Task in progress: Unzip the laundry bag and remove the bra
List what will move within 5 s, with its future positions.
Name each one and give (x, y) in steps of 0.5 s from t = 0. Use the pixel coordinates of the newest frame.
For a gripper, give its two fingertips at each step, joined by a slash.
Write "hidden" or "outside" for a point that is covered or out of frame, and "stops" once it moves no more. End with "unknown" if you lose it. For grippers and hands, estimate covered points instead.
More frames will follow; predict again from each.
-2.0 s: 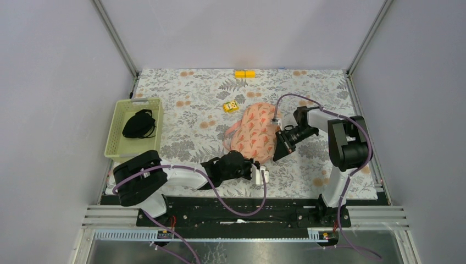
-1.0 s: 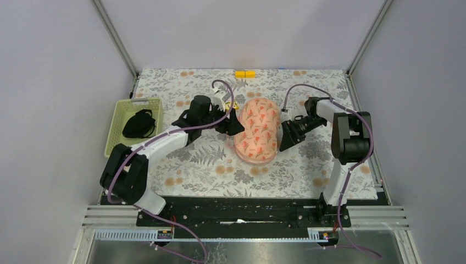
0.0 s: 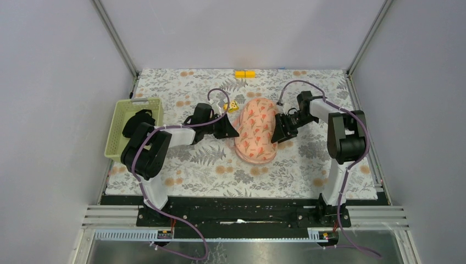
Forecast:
peach patterned mesh laundry bag: (257, 131) (251, 131) (253, 131) (254, 132) (255, 133) (257, 133) (263, 133) (269, 135) stops
robot's left gripper: (237, 135)/(239, 134) (239, 130)/(239, 130) (243, 124)/(243, 124) (267, 127)/(267, 127) (279, 126)/(279, 126) (283, 130)/(283, 130) (259, 123)/(267, 131) (238, 138)/(246, 147) (244, 141)/(252, 149) (246, 146)/(249, 149) (250, 140)/(250, 140)
robot's right gripper: (271, 142)/(278, 142) (262, 143)/(268, 142) (269, 134)/(277, 135) (278, 116)/(289, 118) (279, 111)/(288, 114) (286, 116)/(286, 116) (292, 119)/(292, 119) (300, 119)/(307, 120) (301, 119)/(313, 121) stops

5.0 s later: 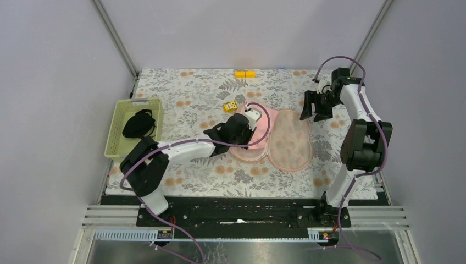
pink bra: (256, 125) (254, 118) (247, 102) (202, 76) (150, 76) (132, 86) (134, 103) (137, 114) (136, 120) (137, 130) (136, 131)
robot's left gripper: (251, 138)/(251, 138) (250, 120)/(250, 120) (241, 87)/(241, 87) (191, 56)/(191, 56) (130, 59)/(130, 59) (108, 71)/(108, 71) (122, 107)/(122, 107) (123, 127)/(123, 127) (126, 139)/(126, 139) (126, 145)/(126, 145) (118, 134)/(130, 142)

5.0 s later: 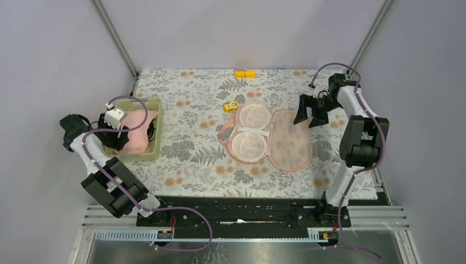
peach patterned mesh laundry bag: (270, 136) (270, 136) (270, 136) (270, 136) (270, 136) (275, 131) (265, 131) (258, 131) (253, 131) stops
robot's left gripper: (117, 131)/(129, 139) (160, 102)/(171, 112) (218, 127)/(226, 134) (223, 132)/(230, 138) (226, 138)/(232, 143) (233, 143)/(239, 147) (226, 145)/(233, 150) (216, 142)/(223, 144) (215, 141)/(223, 144) (213, 140)/(220, 143) (206, 107)/(220, 113)
robot's right gripper: (294, 123)/(309, 126) (301, 134)/(315, 137) (303, 140)/(317, 142) (304, 142)/(312, 144) (306, 143)/(306, 143) (305, 121)/(305, 121) (285, 116)/(285, 116) (258, 118)/(258, 118) (243, 120)/(245, 121) (239, 122)/(245, 124) (264, 101)/(274, 104)

